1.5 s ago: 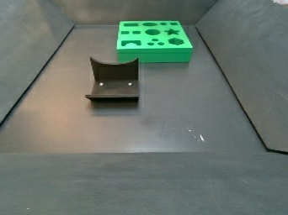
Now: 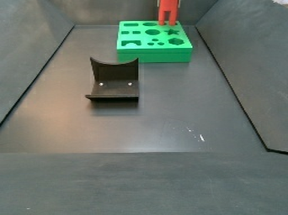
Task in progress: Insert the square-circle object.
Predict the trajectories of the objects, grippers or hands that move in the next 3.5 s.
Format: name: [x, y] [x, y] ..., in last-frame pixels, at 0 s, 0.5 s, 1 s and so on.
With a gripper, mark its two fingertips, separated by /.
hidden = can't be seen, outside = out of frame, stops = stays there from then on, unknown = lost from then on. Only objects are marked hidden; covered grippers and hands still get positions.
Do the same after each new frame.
red square-circle peg: [168, 10] [169, 10] [170, 10] [171, 10] [172, 10] [172, 11] [173, 12] [174, 14]
robot gripper: [158, 6]/[179, 7] [160, 6]/[180, 7] [161, 6]/[181, 6] [162, 6]/[182, 6] [162, 6]/[183, 7] [163, 7]/[184, 7] [163, 10]/[184, 11] [164, 13]/[184, 13]

